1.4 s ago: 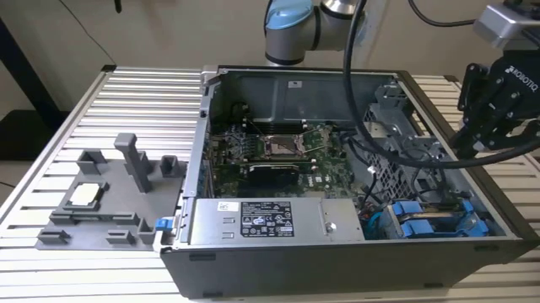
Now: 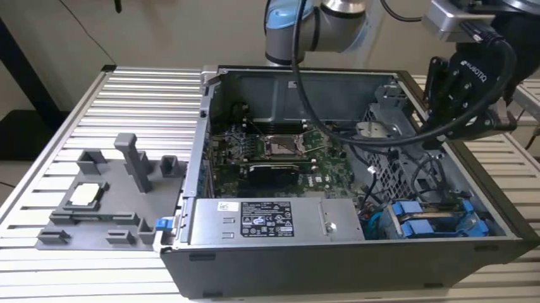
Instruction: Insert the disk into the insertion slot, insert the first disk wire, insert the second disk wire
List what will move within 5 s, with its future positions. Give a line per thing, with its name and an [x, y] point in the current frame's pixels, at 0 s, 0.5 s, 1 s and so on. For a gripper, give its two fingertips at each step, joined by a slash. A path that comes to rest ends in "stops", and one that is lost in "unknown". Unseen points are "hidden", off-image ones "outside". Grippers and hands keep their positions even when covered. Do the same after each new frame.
gripper: [424, 138]/[429, 147] [410, 139]/[415, 148] [400, 140]/[405, 149] [399, 143]/[404, 151] [400, 146]/[405, 154] [395, 145]/[400, 153] [390, 144]/[395, 152] [389, 143]/[394, 151] [389, 144]/[394, 152] [388, 146]/[394, 154] [390, 149]/[395, 157]

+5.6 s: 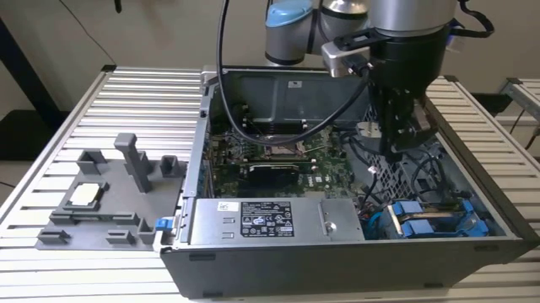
black disk wire with white tag: [367, 163] [367, 163] [367, 163] [368, 163] [369, 163] [371, 163] [372, 163] [374, 164] [377, 166] [380, 167] [384, 169]
gripper: [388, 152]/[393, 160] [387, 153]/[392, 160] [387, 153]/[392, 160] [387, 153]/[392, 160] [387, 153]/[393, 160] [388, 154]/[392, 159] [389, 155]/[391, 158] [389, 155]/[391, 158] [393, 158]/[395, 161] [400, 163]/[402, 166] [408, 170]/[410, 173]

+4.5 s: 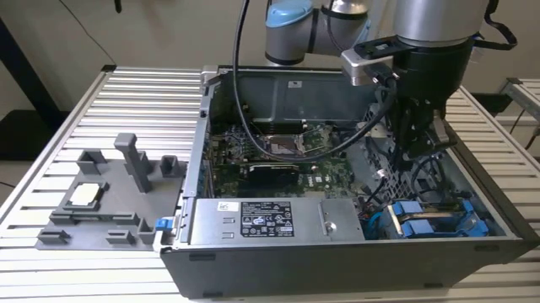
black disk wire with white tag: [380, 167] [384, 169] [389, 171] [394, 174] [398, 177] [401, 179] [399, 178] [398, 176] [398, 175] [400, 176] [402, 178]
gripper: [400, 163]/[402, 166] [408, 170]/[410, 173] [415, 177]/[417, 180] [422, 184]/[425, 188] [430, 193]/[433, 197] [434, 199]/[438, 203] [430, 193]/[433, 197] [426, 185]/[428, 189] [428, 188]/[431, 192] [432, 191]/[434, 195] [435, 196]/[438, 200]

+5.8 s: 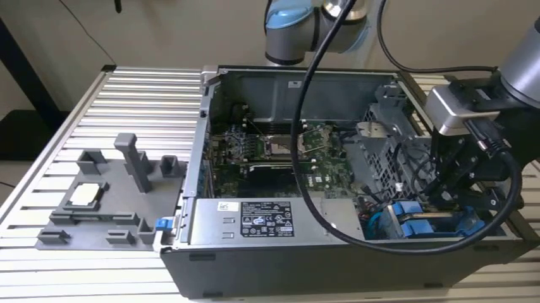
gripper: [432, 194]/[434, 198] [435, 194]/[437, 199] [435, 195]/[437, 199] [434, 195]/[437, 199] [434, 196]/[437, 200] [434, 196]/[436, 200] [433, 197]/[435, 201] [432, 198]/[434, 202] [432, 198]/[434, 203] [435, 191]/[440, 200] [442, 183]/[447, 192]

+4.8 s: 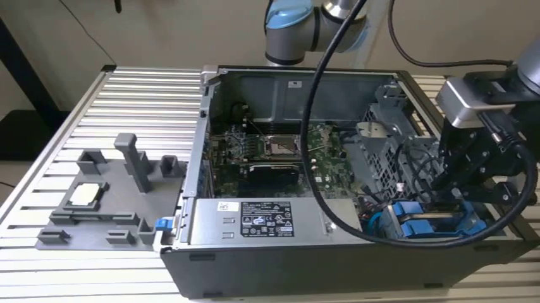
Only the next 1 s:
gripper: [439, 186]/[444, 196] [445, 179]/[451, 188] [446, 178]/[451, 187]

